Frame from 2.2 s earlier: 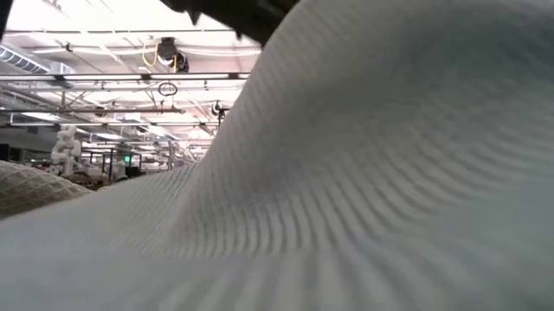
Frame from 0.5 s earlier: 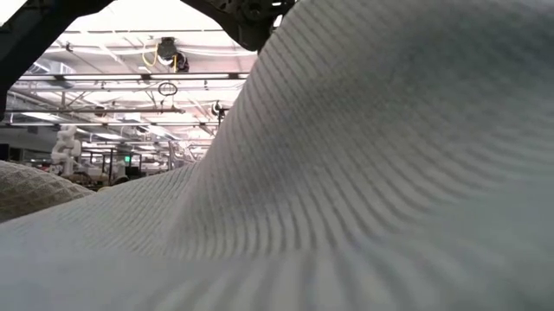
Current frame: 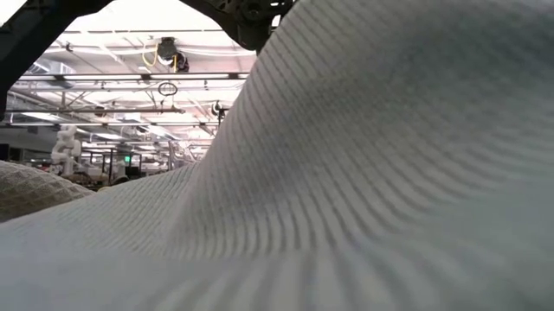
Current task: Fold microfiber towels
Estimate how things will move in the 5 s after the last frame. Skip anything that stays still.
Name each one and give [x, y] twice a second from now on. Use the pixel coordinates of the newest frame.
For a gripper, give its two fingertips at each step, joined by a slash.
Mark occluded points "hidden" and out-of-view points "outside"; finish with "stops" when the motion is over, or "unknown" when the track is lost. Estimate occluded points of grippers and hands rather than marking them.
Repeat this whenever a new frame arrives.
robot's left gripper: [396, 108]/[396, 107] [394, 92]/[396, 89] [342, 111]/[360, 89] [299, 135]/[339, 121] [321, 149]/[339, 143] [321, 117]/[325, 114] [311, 151]/[332, 138] [326, 143]/[334, 138] [325, 159]/[346, 146] [332, 153]/[346, 147] [322, 41]/[323, 41]
robot's right gripper: [396, 112]/[393, 117] [395, 117]/[395, 118] [391, 107]/[391, 107] [391, 105]/[391, 106] [391, 106]/[391, 106] [391, 101]/[391, 102] [391, 103]/[391, 104] [392, 104]/[392, 104] [392, 105]/[392, 105] [392, 106]/[392, 106] [394, 51]/[394, 51]

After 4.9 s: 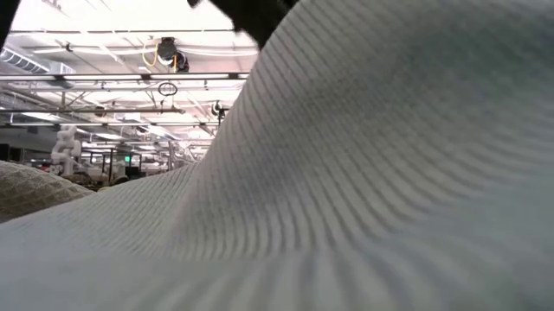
robot's left gripper: [337, 72]/[338, 72] outside outside [315, 95]/[315, 94] [302, 109]/[302, 109] [302, 130]/[303, 129] [307, 151]/[307, 150] [304, 156]/[311, 144] [321, 108]/[330, 92] [312, 112]/[320, 103] [331, 130]/[337, 121]
robot's right gripper: [393, 65]/[393, 66] outside [395, 4]/[395, 4] [388, 103]/[388, 103] [398, 131]/[398, 132] [417, 152]/[417, 152] [428, 163]/[428, 164] [449, 149]/[450, 167] [428, 74]/[430, 106] [406, 105]/[413, 124] [403, 129]/[414, 146]

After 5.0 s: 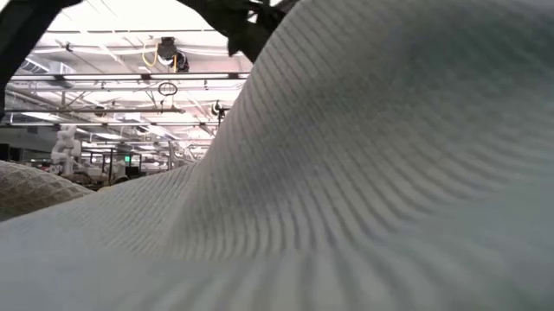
robot's left gripper: [331, 130]/[337, 121] [319, 177]/[325, 171] [313, 191]/[316, 186] [313, 190]/[313, 190] [322, 153]/[322, 153] [331, 130]/[331, 130] [332, 103]/[336, 100] [301, 115]/[325, 104] [299, 55]/[328, 35] [315, 101]/[342, 86] [317, 130]/[334, 116]
robot's right gripper: [403, 129]/[414, 146] [411, 130]/[419, 147] [411, 130]/[415, 146] [410, 128]/[416, 145] [364, 114]/[367, 136] [351, 136]/[345, 155] [351, 142]/[350, 143] [350, 121]/[350, 122] [358, 89]/[358, 89] [361, 77]/[360, 78] [361, 74]/[361, 74]

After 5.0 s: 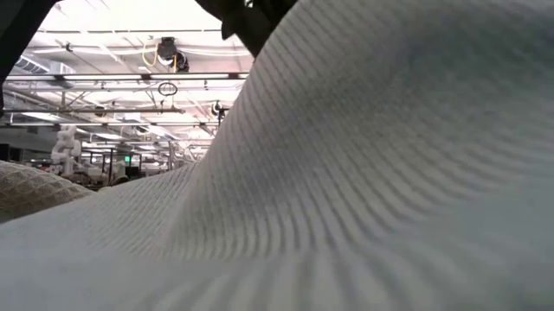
robot's left gripper: [317, 130]/[334, 116] [315, 83]/[328, 61] [324, 36]/[338, 3] [355, 94]/[371, 56] [373, 71]/[374, 54] [352, 38]/[352, 37] [365, 50]/[366, 49] [352, 82]/[354, 80] [342, 88]/[343, 87] [333, 90]/[334, 89] [327, 95]/[328, 94]
robot's right gripper: [361, 74]/[361, 74] [377, 52]/[377, 53] [385, 34]/[385, 34] [389, 25]/[389, 26] [390, 26]/[389, 27] [390, 35]/[389, 37] [411, 40]/[408, 55] [382, 12]/[369, 62] [364, 17]/[343, 56] [340, 46]/[318, 81] [338, 57]/[311, 93]

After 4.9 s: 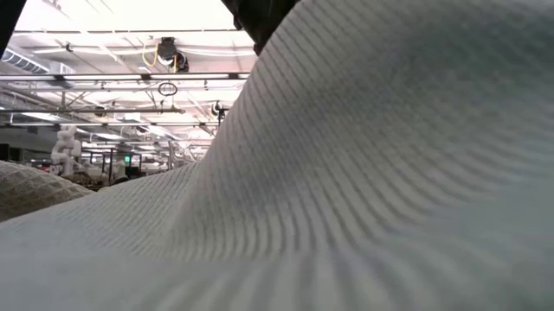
robot's left gripper: [327, 95]/[328, 94] [318, 103]/[318, 103] [314, 92]/[315, 92] [309, 93]/[310, 92] [307, 95]/[307, 95] [322, 79]/[325, 75] [318, 55]/[338, 21] [352, 28]/outside [370, 92]/[381, 73] [400, 124]/[413, 101] [394, 44]/[394, 41]
robot's right gripper: [343, 51]/[316, 87] [340, 54]/[312, 89] [335, 50]/[326, 63] [347, 67]/[325, 103] [335, 65]/[316, 89] [364, 71]/[364, 72] [385, 57]/[385, 57] [411, 45]/[410, 46] [430, 83]/[429, 84] [423, 88]/[422, 88] [409, 91]/[409, 91]

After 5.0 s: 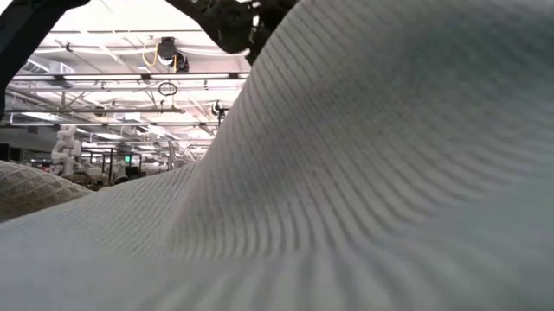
robot's left gripper: [394, 44]/[394, 41] [339, 19]/outside [325, 17]/[350, 0] [354, 7]/outside [337, 47]/[362, 21] [359, 75]/[391, 52] [349, 106]/[386, 92] [339, 120]/[370, 114] [343, 123]/[360, 120] [340, 116]/[357, 114] [343, 116]/[356, 115]
robot's right gripper: [409, 91]/[409, 91] [389, 67]/[389, 67] [380, 58]/[380, 58] [378, 57]/[378, 57] [384, 66]/[384, 67] [384, 70]/[384, 70] [379, 79]/[379, 79] stops

